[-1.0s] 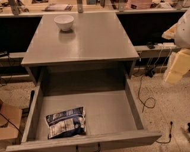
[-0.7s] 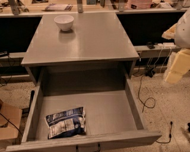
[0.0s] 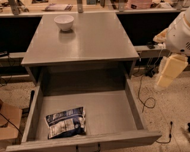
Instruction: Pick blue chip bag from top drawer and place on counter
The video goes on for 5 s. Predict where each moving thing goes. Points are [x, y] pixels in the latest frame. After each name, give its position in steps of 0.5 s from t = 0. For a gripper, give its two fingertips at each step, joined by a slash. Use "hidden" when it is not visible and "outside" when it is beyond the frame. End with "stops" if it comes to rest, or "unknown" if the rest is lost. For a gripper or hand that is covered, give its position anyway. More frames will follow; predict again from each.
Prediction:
blue chip bag: [66, 123] [66, 123] [66, 123] [66, 123] [66, 123] [66, 123] [66, 123] [66, 124] [66, 125] [66, 119] [72, 104]
robot gripper: [158, 89]/[153, 40] [135, 102]/[132, 54] [114, 113]/[111, 67] [99, 117]/[95, 76] [93, 120]/[90, 80] [85, 126]/[83, 89] [78, 132]/[76, 97] [72, 134]/[71, 105] [70, 127]/[71, 112] [71, 119]/[73, 109] [78, 105]/[80, 96]

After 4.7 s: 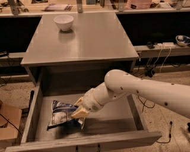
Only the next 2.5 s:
blue chip bag: [66, 115] [75, 98] [84, 77] [91, 61] [89, 58] [80, 48]
robot gripper: [72, 116]/[73, 106] [81, 100]/[83, 90] [90, 79]/[92, 69] [96, 61]/[97, 52] [93, 59]/[95, 50] [85, 48]/[86, 39]

